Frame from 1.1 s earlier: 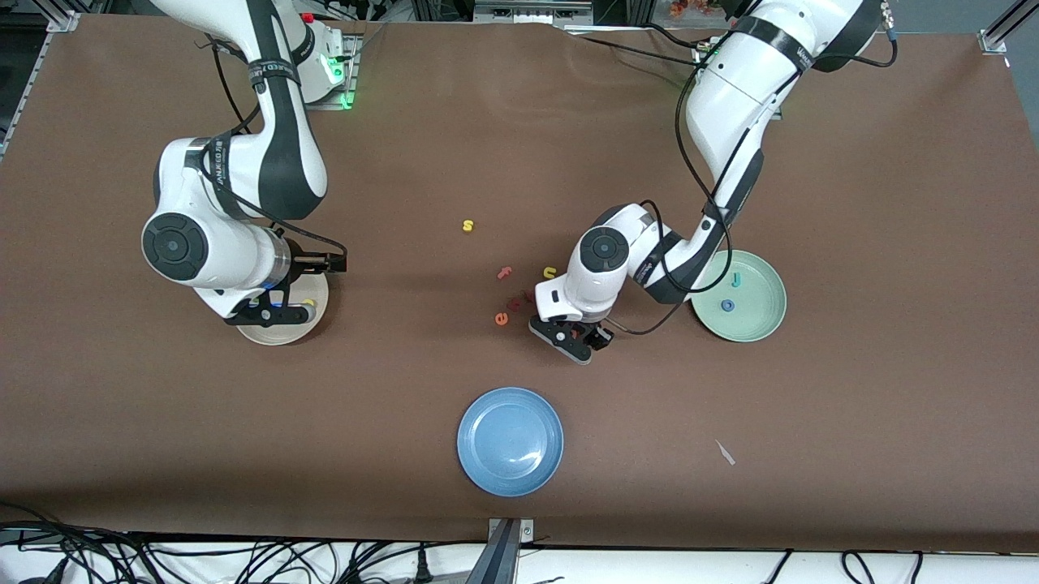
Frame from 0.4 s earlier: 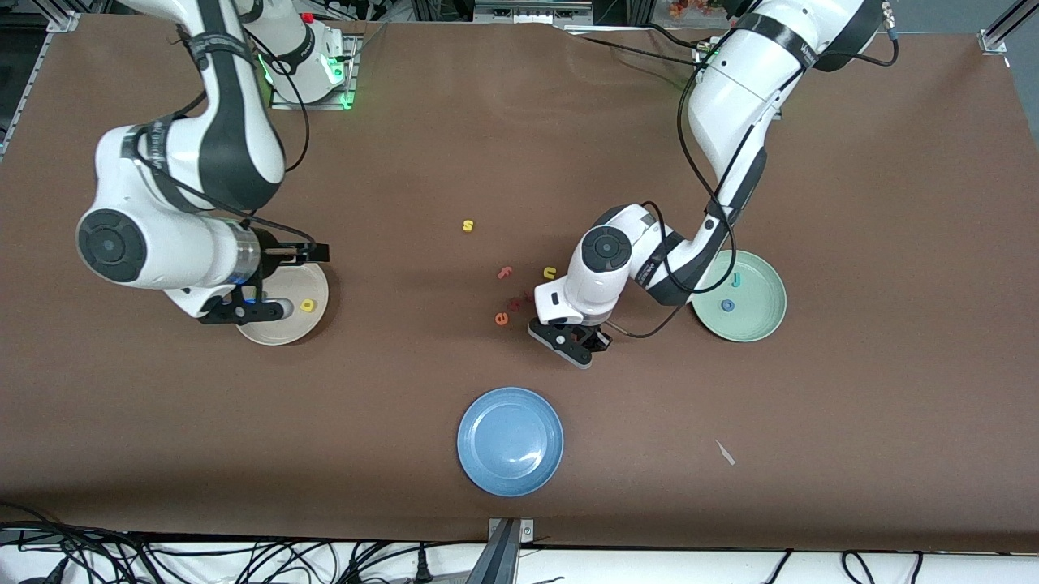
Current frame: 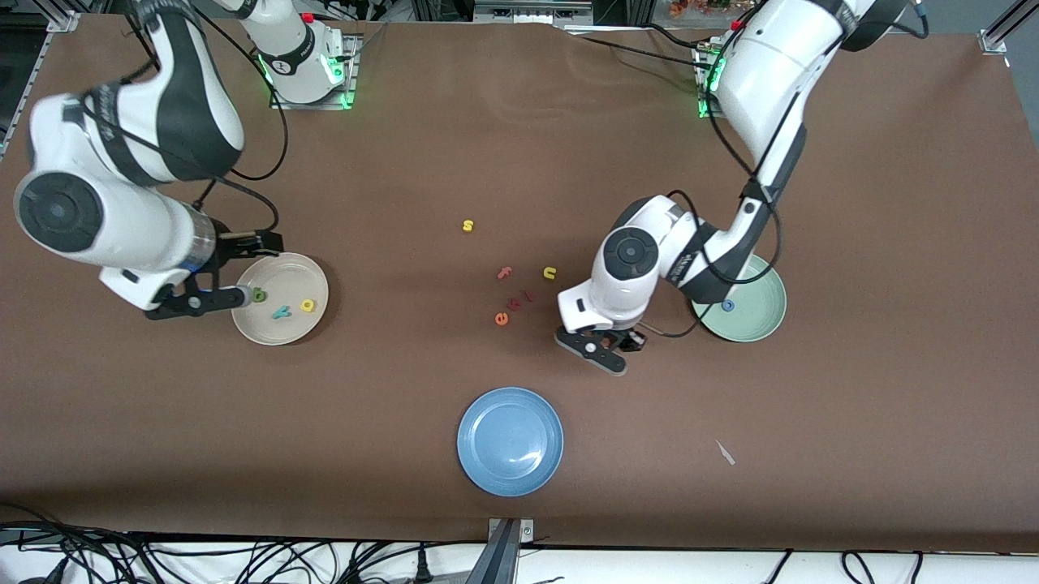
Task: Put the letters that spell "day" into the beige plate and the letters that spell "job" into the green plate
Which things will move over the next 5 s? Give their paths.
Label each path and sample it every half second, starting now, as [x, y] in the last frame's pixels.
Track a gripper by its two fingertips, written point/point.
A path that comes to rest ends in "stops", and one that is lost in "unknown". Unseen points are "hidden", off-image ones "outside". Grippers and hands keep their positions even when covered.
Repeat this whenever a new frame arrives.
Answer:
robot's left gripper: [599, 338]/[610, 344] [688, 315]/[700, 320] [739, 284]/[750, 290] [714, 270]/[724, 275] [709, 268]/[723, 276] [716, 263]/[758, 282] [746, 243]/[798, 263] [806, 245]/[870, 262] [832, 243]/[898, 255] [841, 196]/[907, 207] [843, 185]/[909, 193]
robot's right gripper: [219, 259]/[274, 251] [138, 237]/[202, 233] [91, 214]/[159, 214] [86, 211]/[151, 210] [94, 205]/[158, 203] stops

